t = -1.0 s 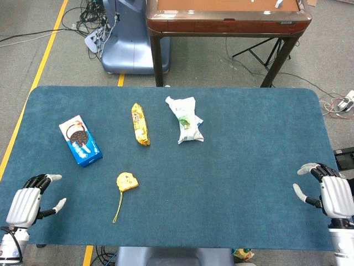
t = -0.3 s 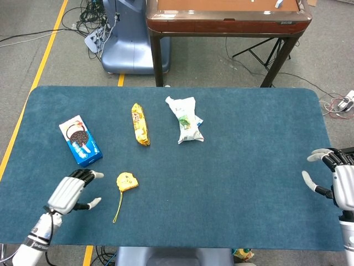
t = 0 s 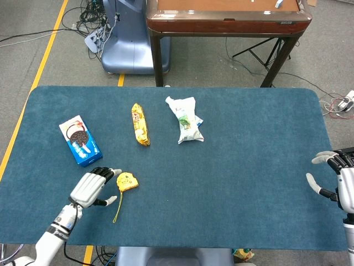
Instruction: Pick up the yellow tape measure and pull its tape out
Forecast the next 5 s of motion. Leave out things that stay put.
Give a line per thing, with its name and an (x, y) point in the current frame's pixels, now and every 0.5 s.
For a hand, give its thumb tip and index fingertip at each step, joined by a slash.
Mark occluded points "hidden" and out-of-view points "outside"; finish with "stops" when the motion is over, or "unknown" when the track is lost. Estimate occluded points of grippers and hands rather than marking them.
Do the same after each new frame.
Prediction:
yellow tape measure: (127, 182) (127, 182) (127, 182) (124, 180) (125, 179) (126, 177) (129, 168) (135, 160) (140, 155) stops
left robot hand: (116, 197)/(121, 171) (131, 194)/(136, 166) (129, 191)/(133, 165) (122, 189)/(124, 163) (124, 189)/(126, 166) (126, 186)/(127, 165) (129, 177)/(129, 156) (136, 171)/(135, 148) (141, 166)/(139, 143) (143, 164)/(141, 141) (144, 165)/(142, 142)
right robot hand: (308, 174)/(313, 162) (315, 178)/(320, 166) (318, 180)/(323, 168) (318, 181)/(324, 170) (318, 182)/(324, 170) (311, 181)/(316, 167) (273, 172)/(274, 152) (215, 167)/(212, 139) (172, 167)/(165, 135) (155, 164)/(148, 132) (150, 163)/(144, 131)

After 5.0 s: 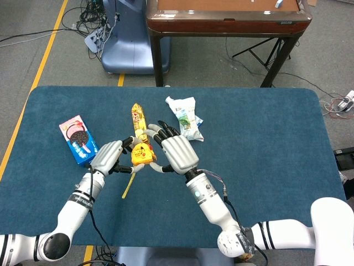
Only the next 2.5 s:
yellow tape measure: (143, 155) (138, 154) (135, 152) (134, 152) (129, 157) (116, 167)
left robot hand: (144, 165)/(142, 142) (139, 163)/(138, 141) (137, 162)/(134, 141) (136, 162)/(133, 141) (130, 167)/(129, 146) (116, 176)/(116, 156)
right robot hand: (150, 163)/(144, 131) (151, 156)/(146, 129) (155, 149)/(153, 137) (155, 147)/(155, 144) (169, 142)/(169, 139) (213, 127)/(213, 123)

